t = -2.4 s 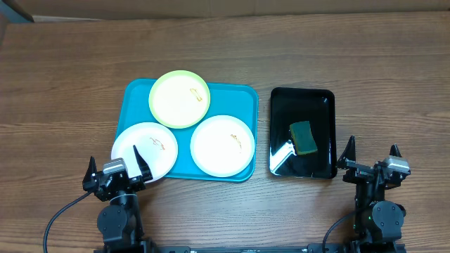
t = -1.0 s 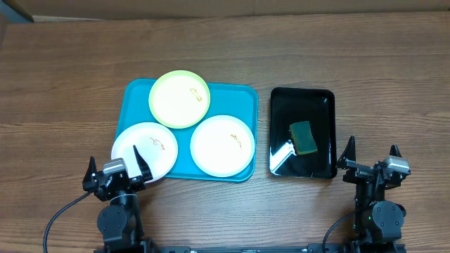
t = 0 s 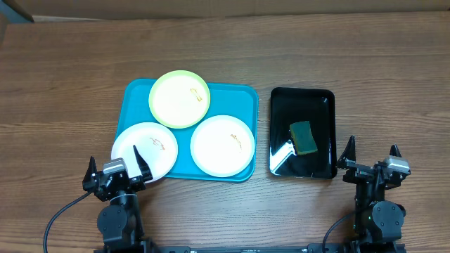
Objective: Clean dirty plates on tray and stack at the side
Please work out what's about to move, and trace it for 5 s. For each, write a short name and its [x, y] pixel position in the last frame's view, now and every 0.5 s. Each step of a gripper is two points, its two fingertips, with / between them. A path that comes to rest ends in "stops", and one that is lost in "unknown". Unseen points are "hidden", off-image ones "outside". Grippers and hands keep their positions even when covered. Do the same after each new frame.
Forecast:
robot's left gripper: [94, 157]/[133, 147] [94, 157]/[133, 147] [94, 157]/[133, 147] [94, 157]/[133, 147] [107, 152]/[146, 147] [127, 145]/[165, 148] [126, 103]/[163, 100] [153, 119]/[158, 118] [174, 144]/[196, 144] [180, 151]/[206, 150] [179, 150]/[214, 149]
robot's right gripper: [353, 137]/[392, 145] [353, 137]/[392, 145] [353, 137]/[392, 145] [353, 137]/[392, 145] [353, 137]/[392, 145] [348, 134]/[386, 139] [347, 129]/[384, 127] [327, 114]/[365, 121] [318, 131]/[353, 140] [310, 132]/[337, 140] [295, 133]/[322, 136]

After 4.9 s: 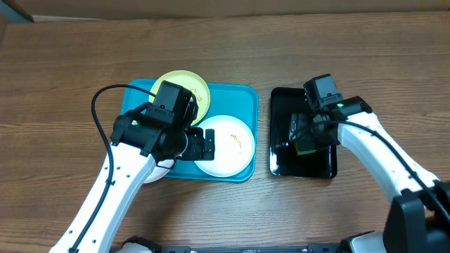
green and yellow sponge: [303, 138] [302, 139] [299, 143] stops
robot's left gripper: [179, 150]/[214, 148] [179, 150]/[214, 149] [178, 150]/[214, 149] [178, 151]/[214, 149] [178, 151]/[214, 150] [178, 152]/[214, 150] [174, 152]/[211, 150] [183, 151]/[194, 149] [179, 157]/[204, 153] [182, 160]/[204, 156] [192, 154]/[201, 152]
robot's right gripper: [295, 132]/[323, 135] [299, 145]/[315, 146] [291, 145]/[314, 148] [300, 147]/[300, 147] [289, 132]/[308, 134] [296, 134]/[298, 135] [287, 128]/[308, 130] [291, 136]/[315, 139] [296, 150]/[305, 151] [289, 150]/[313, 153] [287, 148]/[316, 152]

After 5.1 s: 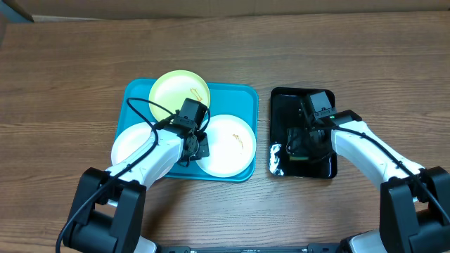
green and yellow sponge: [300, 145] [298, 148] [301, 150] [301, 151] [301, 149] [303, 147] [302, 149] [301, 151] [301, 154] [302, 141] [303, 135]
robot's left gripper: [195, 153]/[196, 152] [195, 152]/[196, 152] [194, 152]/[196, 152] [195, 153]/[196, 152] [194, 153]/[197, 153] [195, 153]/[196, 153] [191, 155]/[201, 154] [194, 153]/[200, 152] [197, 152]/[198, 152] [197, 152]/[197, 152] [187, 148]/[187, 148]
robot's right gripper: [290, 147]/[312, 150] [300, 152]/[301, 152] [296, 148]/[311, 150] [299, 155]/[306, 156] [296, 137]/[304, 138] [298, 137]/[302, 138] [293, 137]/[312, 140] [293, 147]/[318, 151] [300, 151]/[303, 151] [302, 130]/[303, 130] [305, 130]/[305, 130]

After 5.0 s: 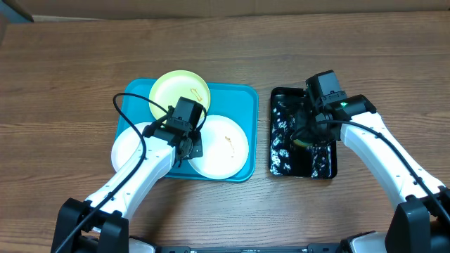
green and yellow sponge: [303, 134] [291, 135] [265, 137] [249, 138] [245, 138] [243, 138] [247, 136] [246, 134] [247, 134] [237, 138] [230, 142]
white plate: [217, 147] [224, 146] [227, 145] [229, 145] [231, 144] stops
pale pink plate: [144, 153] [145, 153] [148, 155] [150, 156] stops
robot's left gripper: [186, 148]/[186, 148] [191, 146]/[191, 146] [197, 143]/[197, 143] [200, 147]/[200, 147] [201, 146]/[201, 146] [201, 146]/[201, 146] stops
robot's right gripper: [305, 130]/[305, 130] [294, 131]/[295, 131] [262, 140]/[263, 140] [246, 137]/[246, 137] [245, 140]/[246, 140] [241, 138]/[252, 135] [252, 133]/[252, 133] [250, 134]/[250, 134] [250, 134]/[250, 134] [231, 135]/[231, 135] [237, 140]/[237, 140]

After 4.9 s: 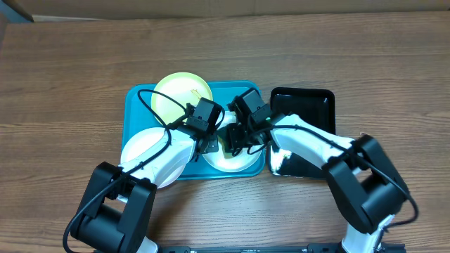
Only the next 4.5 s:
green and yellow sponge: [229, 142] [232, 143] [235, 144] [237, 136] [272, 128] [297, 146] [299, 150] stops
white plate: [232, 141] [232, 141] [231, 141] [231, 140] [232, 140] [232, 140] [231, 139] [218, 135] [206, 127] [202, 110]
robot's left gripper: [202, 143]/[202, 143] [202, 143]/[202, 143] [202, 142]/[202, 142] [202, 143]/[202, 143] [202, 143]/[202, 143] [201, 145]/[202, 145] [199, 138]/[199, 138] [188, 132]/[188, 132] [174, 121]/[174, 121] [173, 112]/[173, 112]
robot's right gripper: [230, 141]/[230, 141] [250, 139]/[250, 139] [240, 142]/[240, 142] [235, 126]/[235, 126] [279, 133]/[279, 133] [300, 143]/[301, 143] [295, 143]/[313, 146] [295, 141]/[322, 146] stops

